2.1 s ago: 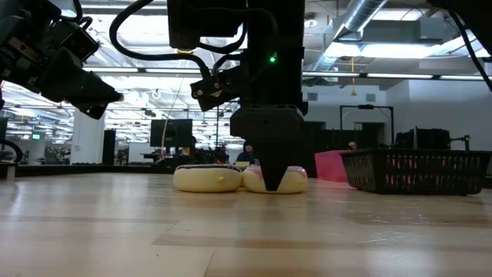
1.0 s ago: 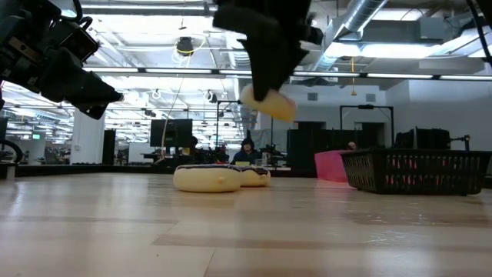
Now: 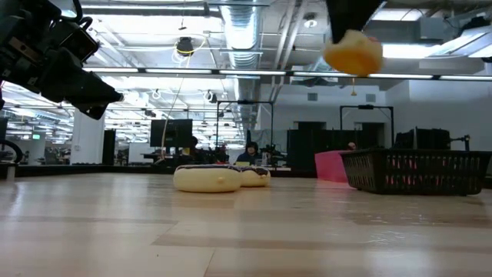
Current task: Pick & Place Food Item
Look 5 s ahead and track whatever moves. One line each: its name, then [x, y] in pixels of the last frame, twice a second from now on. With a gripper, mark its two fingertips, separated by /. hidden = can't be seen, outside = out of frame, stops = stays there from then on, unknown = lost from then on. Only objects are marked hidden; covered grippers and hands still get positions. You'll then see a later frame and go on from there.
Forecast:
pink frosted donut: [353, 53] [368, 85] [373, 121] [376, 140] [375, 141] [375, 143] [374, 147] [372, 152] stops
robot's right gripper: [334, 46]/[344, 49] [348, 77]/[360, 83] [354, 104]/[366, 111] [360, 125]/[370, 133] [360, 125]/[370, 133] [361, 129]/[371, 136] [355, 131]/[373, 145] [354, 132]/[376, 148] [312, 76]/[331, 95] [271, 136]/[291, 139] [250, 146]/[272, 151]

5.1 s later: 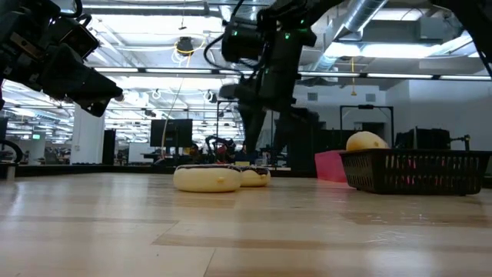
chocolate frosted donut: [246, 177] [246, 177] [246, 177] [246, 177] [246, 177] [247, 177] [241, 177] [241, 163] [242, 148] [299, 130] [363, 109]
robot's right gripper: [248, 152]/[271, 157] [242, 162]/[265, 166] [245, 166]/[267, 170] [242, 165]/[265, 170] [243, 166]/[265, 170] [246, 175]/[268, 179] [237, 176]/[261, 181] [242, 177]/[257, 180] [241, 155]/[253, 159] [298, 131]/[311, 135] [364, 114]/[376, 124]

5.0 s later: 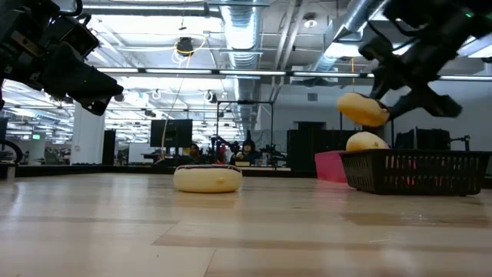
chocolate frosted donut: [363, 109] [383, 119] [390, 137] [397, 155] stops
dark frosted donut: [208, 178] [208, 178] [208, 178] [208, 178] [208, 178] [208, 178] [208, 178] [208, 178] [208, 178] [208, 178] [216, 168]
robot's right gripper: [364, 114]/[376, 124] [384, 123]/[399, 136] [395, 135]/[414, 149] [401, 142]/[423, 157] [395, 132]/[416, 147] [331, 50]/[345, 71] [262, 110]/[285, 121] [212, 147]/[241, 157] [208, 161]/[238, 170] [206, 162]/[237, 171] [205, 175]/[236, 183]

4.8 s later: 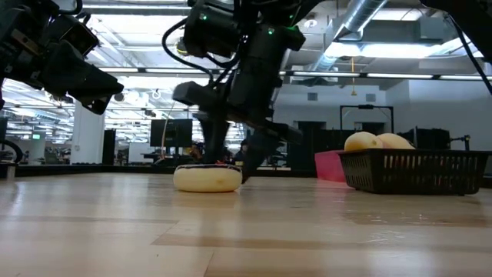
dark frosted donut: [208, 178] [230, 151] [252, 124] [274, 97] [328, 112] [382, 128] [411, 135] [418, 141] [421, 155] stops
robot's right gripper: [208, 174]/[239, 183] [203, 177]/[234, 185] [204, 167]/[222, 174] [273, 100]/[288, 103] [373, 107]/[390, 115] [400, 120]/[420, 135] [422, 128]/[444, 143] [428, 130]/[452, 145] [423, 132]/[446, 146] [360, 11]/[363, 37] outside

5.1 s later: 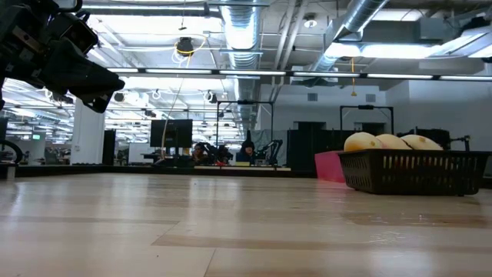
robot's left gripper: [127, 89]/[122, 85] [127, 89]/[122, 85] [127, 89]/[122, 84] [127, 86]/[123, 82] [127, 86]/[123, 82] [127, 87]/[123, 82] [130, 84]/[125, 82] [131, 58]/[127, 56] stops
robot's right gripper: outside outside outside/[420, 9] [422, 43]/[406, 54] [400, 59]/[390, 68] stops

